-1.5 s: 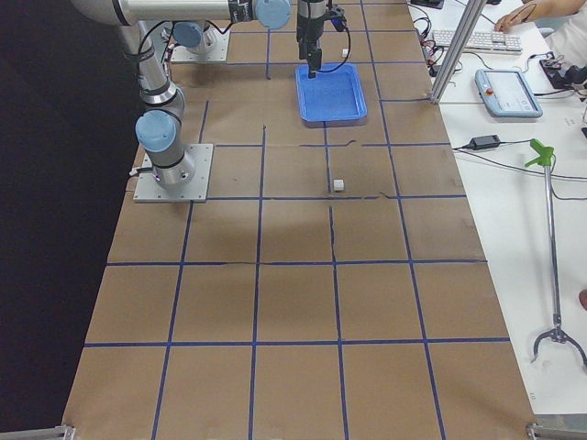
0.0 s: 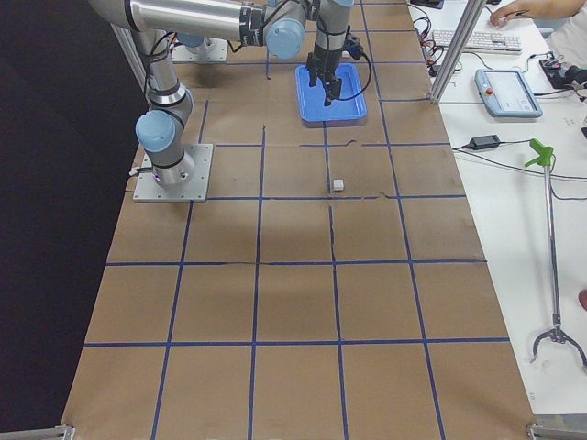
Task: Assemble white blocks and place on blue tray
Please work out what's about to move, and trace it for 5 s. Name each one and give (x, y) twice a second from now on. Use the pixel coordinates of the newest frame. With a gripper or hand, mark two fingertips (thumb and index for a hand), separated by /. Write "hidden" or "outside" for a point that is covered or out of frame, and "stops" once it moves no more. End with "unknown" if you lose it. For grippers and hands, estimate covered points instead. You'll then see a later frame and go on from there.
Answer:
white block: (345, 53) (345, 55) (345, 56) (345, 53) (345, 46) (336, 62) (332, 74) (330, 82) (328, 88) stops
robot's left gripper: outside/(336, 5) (350, 31)/(352, 43) (345, 46)/(345, 58) (346, 50)/(345, 56) (345, 45)/(345, 50) (337, 59)/(337, 64) (330, 74)/(326, 79) (331, 82)/(323, 83) (331, 90)/(323, 90) (337, 83)/(319, 84) (333, 43)/(311, 46)
robot's right gripper: (314, 88)/(327, 105) (327, 119)/(353, 129) (334, 139)/(362, 140) (340, 158)/(366, 158) (337, 175)/(362, 174) (327, 183)/(351, 181) (323, 185)/(347, 183) (327, 185)/(347, 184) (329, 185)/(346, 183) (335, 183)/(344, 182) (342, 167)/(352, 166)

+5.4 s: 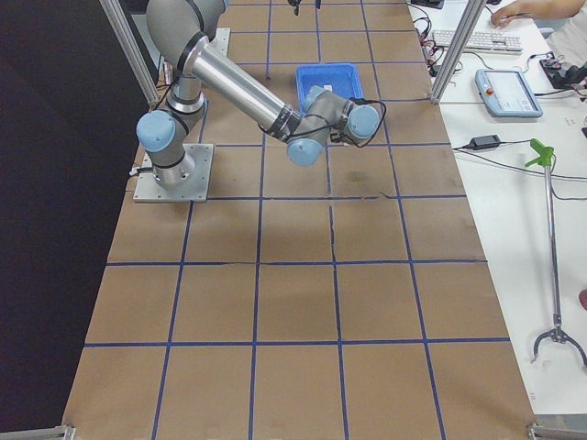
person's hand: (501, 25)/(492, 22) (504, 13)/(497, 10) outside outside outside outside outside outside outside outside outside
robot's left gripper: (317, 9)/(298, 15) outside outside stops
robot's right gripper: (343, 138)/(353, 136) (341, 106)/(351, 105) (338, 87)/(347, 87) (335, 88)/(343, 88) (330, 91)/(338, 91) (326, 92)/(334, 93) stops

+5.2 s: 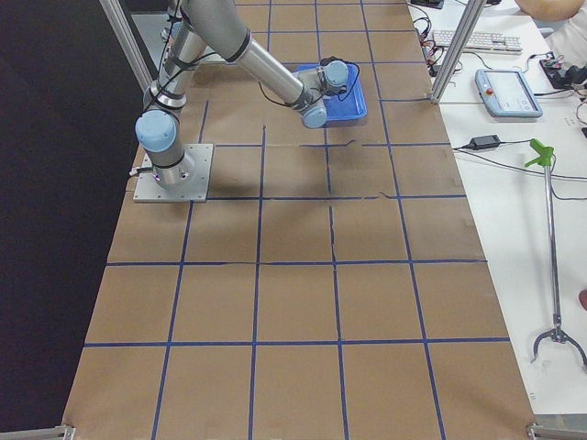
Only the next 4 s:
robot's right gripper: (323, 94)/(331, 94) (323, 93)/(331, 94) (324, 93)/(332, 93) (322, 93)/(334, 93) (322, 92)/(335, 93) (328, 84)/(349, 87) (330, 79)/(351, 87) (333, 80)/(349, 95) (325, 69)/(331, 87)

